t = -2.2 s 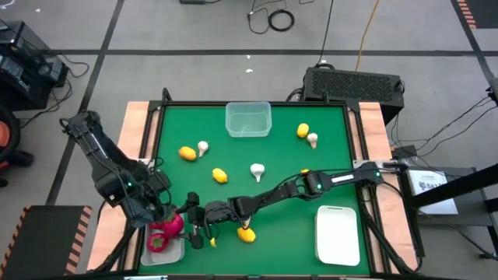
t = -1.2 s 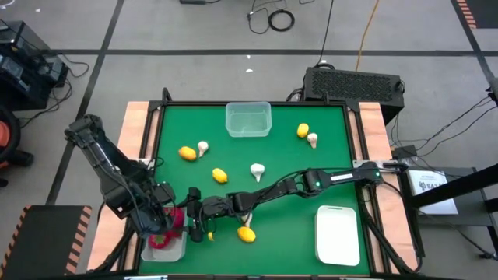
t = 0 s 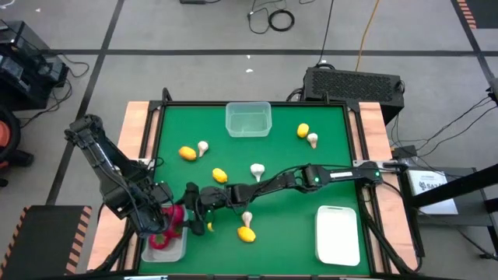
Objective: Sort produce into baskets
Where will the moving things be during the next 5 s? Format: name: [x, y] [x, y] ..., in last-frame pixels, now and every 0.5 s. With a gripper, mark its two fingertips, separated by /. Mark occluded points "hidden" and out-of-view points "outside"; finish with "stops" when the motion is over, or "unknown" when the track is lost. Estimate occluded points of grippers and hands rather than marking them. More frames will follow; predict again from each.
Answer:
robot's left gripper: [162, 198]/[170, 217] [165, 196]/[173, 214] [166, 197]/[176, 215] [163, 201]/[172, 219] [165, 199]/[173, 217] [167, 197]/[175, 215] [168, 197]/[175, 216] [179, 181]/[185, 201] [214, 160]/[213, 180] [221, 164]/[217, 182] [223, 164]/[217, 181]
robot's right gripper: [172, 223]/[172, 204] [170, 220]/[169, 201] [171, 220]/[170, 201] [172, 219]/[170, 199] [195, 209]/[194, 189] [221, 201]/[225, 182] [223, 203]/[228, 184] [264, 183]/[271, 163] [293, 169]/[298, 148] [290, 176]/[288, 157] [284, 164]/[284, 164]

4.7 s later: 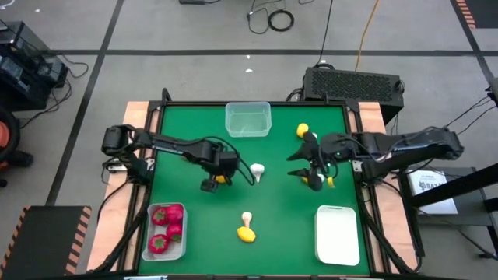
yellow lemon: [219, 176] [219, 176] [219, 176] [223, 169] [240, 123] [241, 120] [242, 121] [242, 127] stops
robot's left gripper: [221, 165]/[216, 182] [220, 166]/[214, 183] [222, 167]/[218, 182] [223, 165]/[222, 174] [237, 122]/[242, 130] [237, 118]/[244, 122] [237, 117]/[245, 122] [240, 113]/[249, 120] [213, 125]/[218, 137] [186, 143]/[187, 156] [190, 145]/[186, 158]
robot's right gripper: [288, 173]/[287, 161] [281, 164]/[281, 164] [278, 165]/[278, 165] [279, 165]/[279, 165] [279, 159]/[279, 159] [279, 150]/[279, 150] [287, 141]/[287, 141] [287, 141]/[287, 141] [287, 146]/[287, 146] stops

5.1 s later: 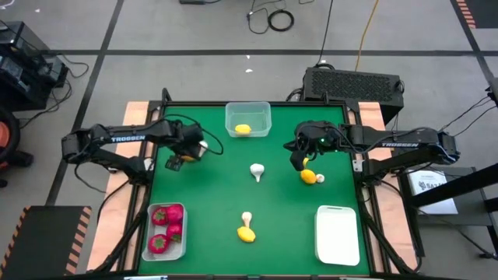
orange-yellow lemon: [187, 153] [187, 153] [189, 152] [204, 142] [232, 120] [245, 113] [250, 113] [253, 114] stops
robot's left gripper: [189, 146]/[184, 159] [188, 147]/[184, 159] [187, 147]/[185, 158] [199, 138]/[199, 149] [229, 116]/[233, 125] [242, 111]/[247, 119] [244, 111]/[250, 119] [243, 105]/[250, 117] [260, 133]/[258, 149] [288, 154]/[283, 171] [309, 165]/[304, 180]
robot's right gripper: [283, 146]/[283, 146] [283, 146]/[283, 146] [281, 146]/[281, 146] [281, 146]/[281, 146] [281, 143]/[281, 143] [282, 143]/[282, 143] [283, 143]/[283, 143] [285, 145]/[285, 145] [295, 171]/[295, 171] [318, 193]/[318, 193] [324, 195]/[324, 195]

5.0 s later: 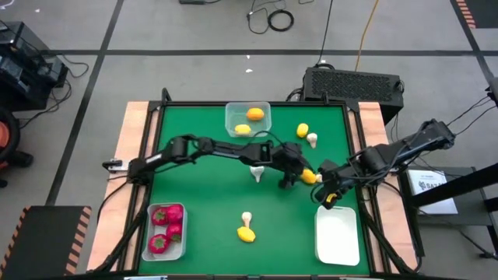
golden lemon: [308, 177] [308, 177] [309, 177] [309, 178] [294, 158] [258, 119] [238, 111] [235, 116] stops
robot's left gripper: [308, 164]/[303, 179] [315, 168]/[310, 183] [312, 172]/[307, 187] [311, 174]/[308, 186] [297, 156]/[296, 166] [255, 115]/[257, 124] [235, 106]/[241, 113] [234, 104]/[241, 114] [239, 136]/[238, 152] [241, 195]/[240, 214] [247, 224]/[242, 243]
robot's right gripper: [324, 195]/[324, 195] [324, 195]/[324, 195] [323, 196]/[323, 196] [323, 195]/[323, 195] [320, 190]/[320, 190] [312, 178]/[312, 178] [312, 176]/[312, 176] [311, 176]/[311, 176] [300, 171]/[300, 171] [290, 203]/[290, 203] [301, 235]/[301, 235]

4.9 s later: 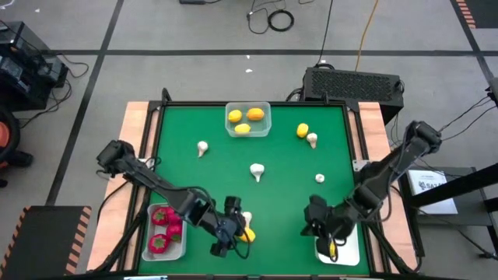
yellow lemon: [246, 234] [246, 234] hidden hidden hidden [250, 136] [243, 106] [252, 117] [254, 123] stops
robot's left gripper: [246, 223]/[241, 242] [249, 229]/[243, 246] [251, 229]/[245, 245] [250, 231]/[246, 242] [261, 192]/[260, 205] [251, 128]/[252, 138] [243, 105]/[246, 112] [255, 116]/[258, 123] [252, 114]/[258, 122] [255, 109]/[262, 118] [253, 87]/[261, 97]
robot's right gripper: [302, 234]/[302, 234] [295, 245]/[295, 245] [294, 243]/[294, 243] [294, 243]/[294, 243] [293, 239]/[293, 239] [286, 178]/[286, 178] [279, 135]/[279, 135] [282, 118]/[282, 118] [287, 114]/[287, 114] [295, 117]/[295, 117] [298, 119]/[303, 117]

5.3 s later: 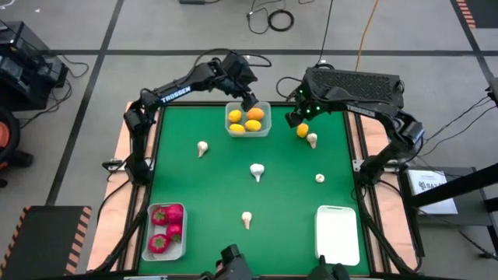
yellow lemon: [303, 130] [303, 130] [303, 130] [302, 130] [301, 131] [290, 126] [270, 118] [251, 110] [246, 116] [245, 123] [245, 123]
robot's left gripper: [251, 91]/[257, 101] [248, 93]/[254, 104] [248, 93]/[254, 104] [244, 96]/[250, 107] [223, 100]/[229, 111] [214, 104]/[221, 114] [223, 114]/[230, 123] [228, 119]/[233, 128] [227, 123]/[232, 132] [215, 120]/[220, 130] [200, 132]/[210, 139]
robot's right gripper: [292, 121]/[301, 117] [294, 122]/[308, 119] [295, 130]/[310, 126] [295, 134]/[309, 128] [297, 133]/[305, 129] [285, 123]/[293, 119] [258, 108]/[265, 104] [243, 111]/[250, 106] [240, 111]/[251, 103] [248, 116]/[258, 107] [263, 116]/[271, 106]

